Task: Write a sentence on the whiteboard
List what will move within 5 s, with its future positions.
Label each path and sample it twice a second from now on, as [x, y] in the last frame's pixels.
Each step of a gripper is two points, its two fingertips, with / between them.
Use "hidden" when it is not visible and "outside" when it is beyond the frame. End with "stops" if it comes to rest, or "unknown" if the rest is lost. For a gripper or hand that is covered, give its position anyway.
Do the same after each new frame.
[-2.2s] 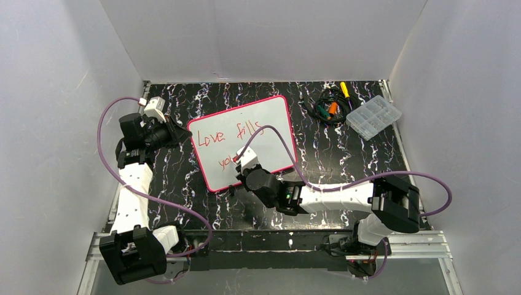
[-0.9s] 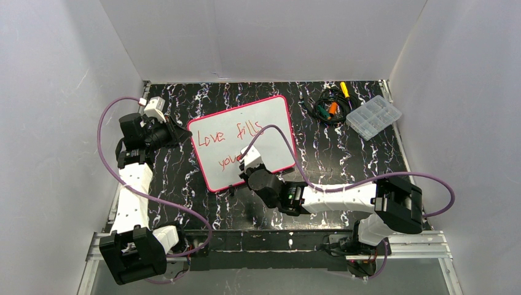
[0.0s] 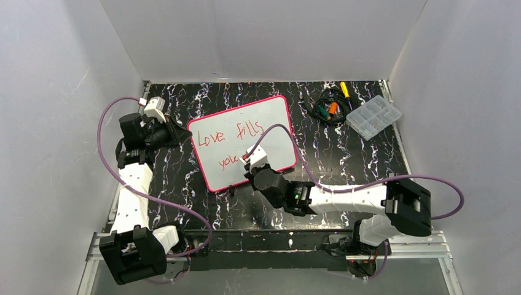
white marker pen: [249, 168] [248, 166] [248, 166] [250, 170] [251, 170] [253, 167] [258, 162] [263, 156] [264, 160] [265, 165] [268, 163]
robot's right gripper: [248, 167]/[250, 166] [247, 164]/[249, 163] [249, 164]/[250, 163] [251, 171]/[253, 170] [252, 169]/[254, 168] [253, 165]/[255, 164] [258, 159]/[260, 158] [263, 153]/[265, 152] [264, 160]/[266, 159] [265, 168]/[266, 167] [267, 163]/[269, 162]

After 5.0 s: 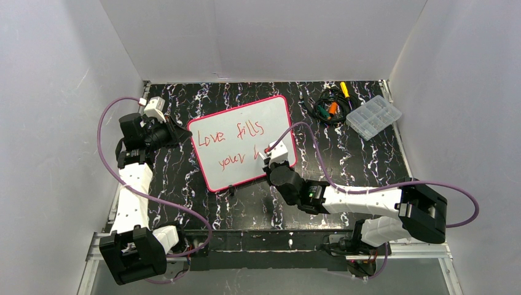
robot's right gripper: [267, 162]/[269, 161] [268, 164]/[270, 163] [269, 164]/[270, 164] [271, 158]/[273, 157] [270, 161]/[272, 160] [272, 161]/[274, 160] [274, 159]/[276, 158] [270, 160]/[272, 159] [269, 164]/[271, 163] [274, 165]/[276, 164] [279, 159]/[281, 158]

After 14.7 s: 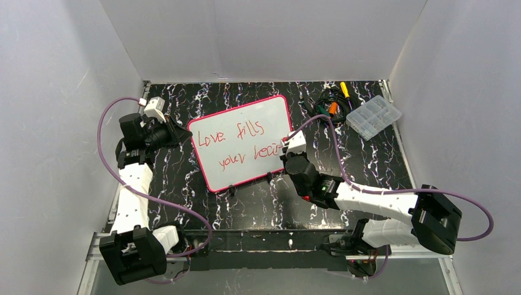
white marker pen: [286, 154] [286, 157] [289, 160] [291, 161] [292, 161] [296, 160] [304, 162] [299, 173] hidden hidden hidden
robot's left gripper: [190, 132]/[192, 132] [190, 132]/[192, 132] [190, 132]/[192, 132] [190, 132]/[192, 132] [190, 132]/[192, 132] [190, 132]/[192, 132] [178, 136]/[195, 134] [205, 139]/[223, 147] [262, 185]/[269, 200] [298, 198]/[302, 215] [306, 198]/[308, 215]
robot's right gripper: [287, 151]/[289, 150] [286, 155]/[288, 155] [288, 162]/[290, 162] [293, 160]/[295, 160] [293, 161]/[295, 161] [295, 160]/[297, 159] [303, 158]/[305, 157] [300, 171]/[301, 170] [292, 179]/[293, 178] [330, 152]/[332, 151] [346, 145]/[348, 145]

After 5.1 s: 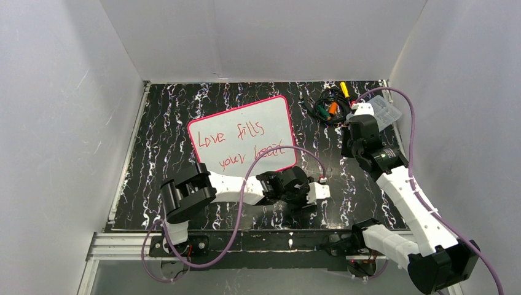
white marker pen: hidden hidden [345, 148] [329, 152] [303, 160] [292, 169] [290, 172] stops
robot's left gripper: [307, 197]/[309, 213] [309, 197]/[310, 207] [308, 201]/[308, 203] [288, 190]/[289, 192] [257, 177]/[258, 179] stops
robot's right gripper: [345, 145]/[347, 145] [342, 145]/[344, 145] [342, 146]/[344, 146] [332, 148]/[334, 148] [305, 159]/[306, 158] [296, 168]/[297, 168] [295, 171]/[296, 170] stops

